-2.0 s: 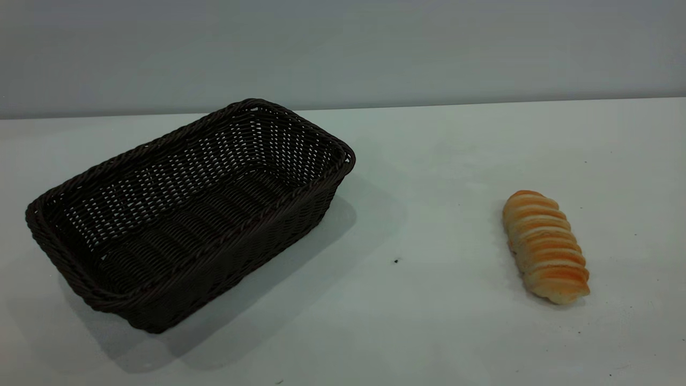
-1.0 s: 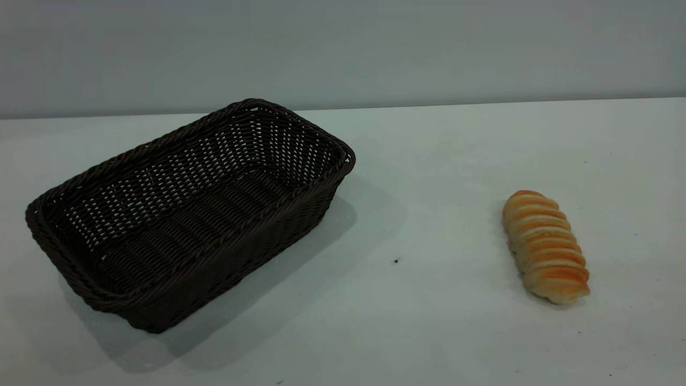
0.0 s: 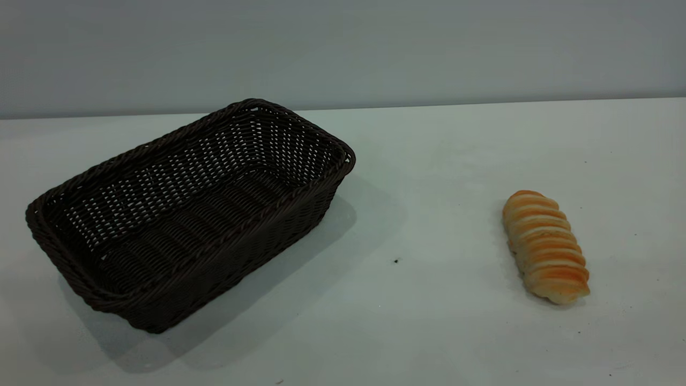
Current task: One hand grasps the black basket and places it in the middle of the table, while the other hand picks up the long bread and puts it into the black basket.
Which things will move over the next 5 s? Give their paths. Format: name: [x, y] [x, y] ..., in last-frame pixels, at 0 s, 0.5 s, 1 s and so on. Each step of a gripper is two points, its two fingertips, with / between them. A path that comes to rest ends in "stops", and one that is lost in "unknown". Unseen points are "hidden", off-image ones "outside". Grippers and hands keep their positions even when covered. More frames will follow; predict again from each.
black wicker basket: [191, 214] [191, 214] [191, 214] [191, 214] [191, 214] [225, 219] [267, 214] [299, 222] [309, 232] stops
robot's left gripper: outside outside outside/[5, 201] [16, 281]/[80, 263] [56, 277]/[109, 258] [97, 263]/[111, 257] [119, 218]/[133, 216] [166, 223]/[179, 222] [178, 227]/[191, 226] [155, 225]/[210, 221] [130, 169]/[183, 171]
robot's right gripper: outside outside outside outside outside outside outside outside [650, 151]/outside [590, 200]/[647, 192] [565, 234]/[615, 226]

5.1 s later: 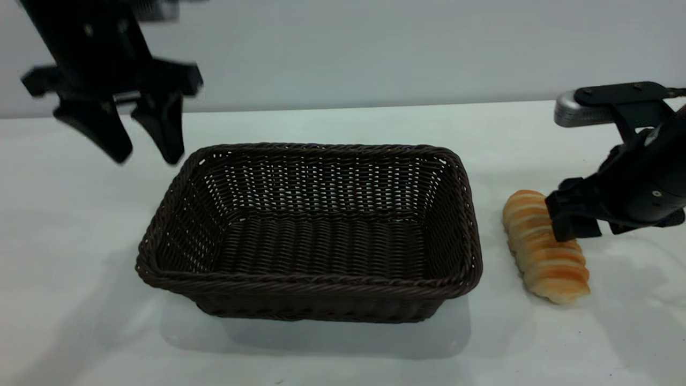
long ridged bread: [546, 247] [542, 246] [586, 242] [495, 132] [414, 154] [396, 190] [394, 207] [392, 225] stops
robot's left gripper: [127, 151]/[180, 153] [97, 70]/[155, 69] [64, 2]/outside outside outside outside outside outside outside outside outside
robot's right gripper: [561, 230]/[610, 223] [533, 237]/[575, 230] [591, 224]/[594, 224] [515, 86]/[518, 85] [401, 118]/[406, 116] [380, 137]/[411, 122] [465, 75]/[489, 62] outside outside outside outside

